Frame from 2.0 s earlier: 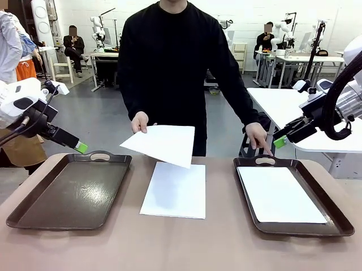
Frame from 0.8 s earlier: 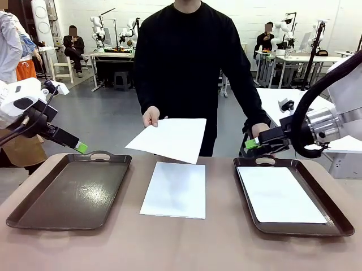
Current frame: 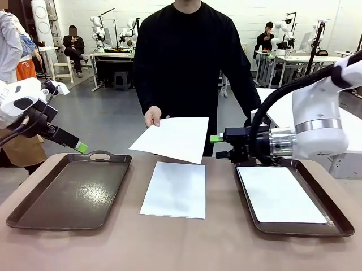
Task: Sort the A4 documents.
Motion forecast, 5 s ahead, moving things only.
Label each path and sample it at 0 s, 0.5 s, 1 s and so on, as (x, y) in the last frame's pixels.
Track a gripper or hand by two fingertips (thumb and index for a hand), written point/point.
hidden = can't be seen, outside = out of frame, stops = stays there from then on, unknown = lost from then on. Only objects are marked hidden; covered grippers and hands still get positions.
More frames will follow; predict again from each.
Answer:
white A4 sheet: (175, 138) (175, 140) (175, 141) (175, 142) (175, 142) (176, 144) (178, 149) (181, 153) (183, 156) (186, 158) (203, 147)
hand on the left: (158, 126)/(152, 129) (157, 126)/(150, 129) (157, 128)/(150, 130) (157, 128)/(150, 131) (157, 128)/(150, 131) (156, 129)/(151, 132) (153, 132)/(152, 135) (151, 134)/(154, 138) (150, 141)/(151, 143) (151, 150)/(146, 150) (153, 150)/(149, 152)
robot's right gripper: (215, 156)/(210, 140) (200, 152)/(195, 134) (197, 148)/(193, 129) (193, 144)/(191, 131) (191, 141)/(191, 137) (191, 141)/(191, 140) (190, 140)/(190, 140) (191, 141)/(191, 140) (191, 141)/(191, 140) (191, 141)/(191, 140) (211, 134)/(211, 133)

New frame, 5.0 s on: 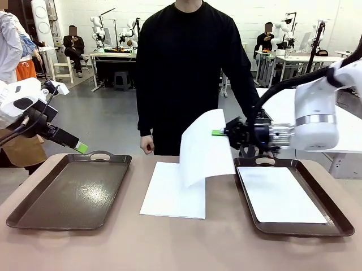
white A4 sheet: (203, 147) (236, 158) (260, 168) (269, 178) (279, 188) (282, 191) (280, 189) (281, 191) stops
hand on the right: (257, 150)/(273, 159) (258, 149)/(273, 157) (258, 148)/(273, 156) (258, 148)/(273, 155) (258, 148)/(273, 155) (258, 148)/(273, 154) (259, 148)/(274, 154) (261, 148)/(275, 155) (260, 148)/(275, 156) (255, 148)/(269, 155) (233, 146)/(241, 152)
robot's right gripper: (211, 134)/(211, 133) (252, 140)/(252, 140) (263, 151)/(263, 151) (278, 166)/(278, 166) (288, 175)/(288, 175) (291, 179)/(291, 179) (289, 177)/(288, 174) (300, 180)/(291, 174) (316, 179)/(298, 175) (312, 175)/(295, 172) (314, 175)/(296, 171)

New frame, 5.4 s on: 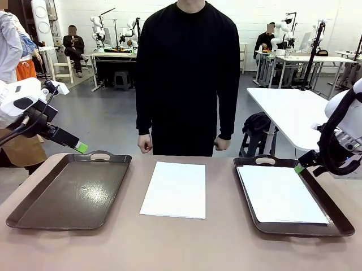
white A4 sheet: (176, 190) (176, 190) (176, 190) (176, 190) (176, 190) (176, 190) (176, 190) (176, 190) (176, 190) (175, 188) (172, 177)
hand on the left: (150, 148)/(146, 151) (152, 148)/(148, 151) (153, 148)/(149, 151) (153, 148)/(149, 151) (154, 148)/(149, 151) (153, 148)/(149, 151) (152, 140)/(148, 143) (151, 129)/(146, 132) (167, 160)/(148, 167) (157, 165)/(145, 167) (149, 157)/(143, 158)
hand on the right: (215, 145)/(218, 149) (214, 145)/(217, 150) (214, 145)/(217, 150) (214, 145)/(217, 150) (214, 145)/(217, 150) (214, 145)/(217, 150) (209, 140)/(212, 144) (204, 134)/(207, 138) (196, 146)/(203, 155) (190, 154)/(200, 164) (190, 147)/(198, 158)
robot's right gripper: (314, 175)/(296, 171) (314, 175)/(296, 171) (314, 175)/(296, 171) (310, 171)/(293, 168) (276, 152)/(270, 152) (263, 142)/(265, 148) (256, 144)/(257, 149) stops

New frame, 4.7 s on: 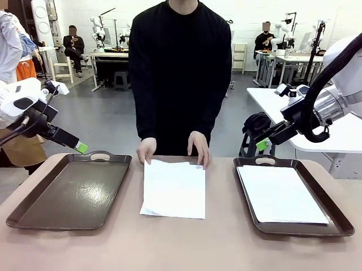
white A4 sheet: (174, 187) (171, 170) (169, 153) (169, 145) (169, 142) (171, 139) (172, 138) (175, 135) (176, 137) (180, 138) (181, 139)
hand on the left: (149, 164)/(143, 164) (149, 152)/(142, 153) (148, 140)/(141, 142) (149, 136)/(141, 138) (149, 133)/(142, 135) (152, 129)/(145, 131) (156, 125)/(149, 128) (158, 123)/(151, 126) (159, 124)/(152, 127) (161, 125)/(154, 128) (162, 125)/(155, 129)
hand on the right: (189, 155)/(199, 165) (190, 142)/(198, 153) (191, 130)/(198, 141) (227, 140)/(241, 148) (254, 150)/(272, 157) (258, 150)/(275, 158) (259, 150)/(276, 159) (260, 148)/(276, 157) (259, 148)/(276, 159) (259, 149)/(275, 161) (259, 150)/(274, 162)
robot's right gripper: (256, 142)/(257, 147) (256, 142)/(257, 147) (256, 142)/(257, 147) (256, 142)/(257, 147) (256, 142)/(257, 147) (256, 142)/(257, 147) (256, 142)/(257, 147) (256, 149)/(255, 150) (242, 160)/(238, 148) (218, 149)/(219, 131) (201, 149)/(202, 130)

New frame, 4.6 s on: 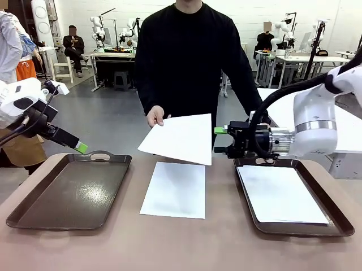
white A4 sheet: (181, 138) (181, 139) (182, 140) (182, 141) (181, 141) (181, 145) (190, 150) (191, 150) (193, 148) (216, 148) (247, 155)
hand on the left: (162, 125)/(155, 129) (162, 125)/(155, 129) (162, 125)/(155, 129) (162, 125)/(156, 129) (162, 126)/(156, 130) (156, 137)/(152, 141) (152, 144)/(148, 146) (153, 148)/(149, 148) stops
robot's right gripper: (214, 150)/(214, 131) (200, 148)/(201, 128) (196, 144)/(197, 133) (196, 139)/(196, 137) (196, 137)/(196, 137) (195, 137)/(195, 137) (196, 137)/(196, 137) (196, 137)/(196, 137) (196, 137)/(196, 137) (219, 133)/(219, 133) (257, 142)/(257, 141)

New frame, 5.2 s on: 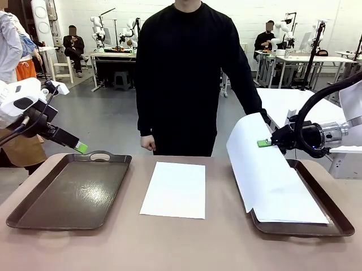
white A4 sheet: (255, 159) (272, 172) (282, 184) (290, 187) (286, 186) (283, 187) (283, 189) (283, 191) stops
hand on the right: (258, 149)/(273, 158) (257, 148)/(271, 155) (257, 148)/(270, 153) (257, 148)/(271, 154) (258, 147)/(273, 153) (259, 145)/(275, 153) (259, 145)/(275, 153) (259, 145)/(274, 153) (259, 145)/(274, 153) (258, 145)/(273, 154) (250, 145)/(264, 153)
robot's right gripper: (258, 145)/(258, 145) (279, 159)/(279, 159) (290, 172)/(290, 172) (297, 179)/(297, 179) (292, 178)/(292, 178) (293, 179)/(287, 174) (304, 175)/(290, 171) (311, 169)/(293, 165) stops

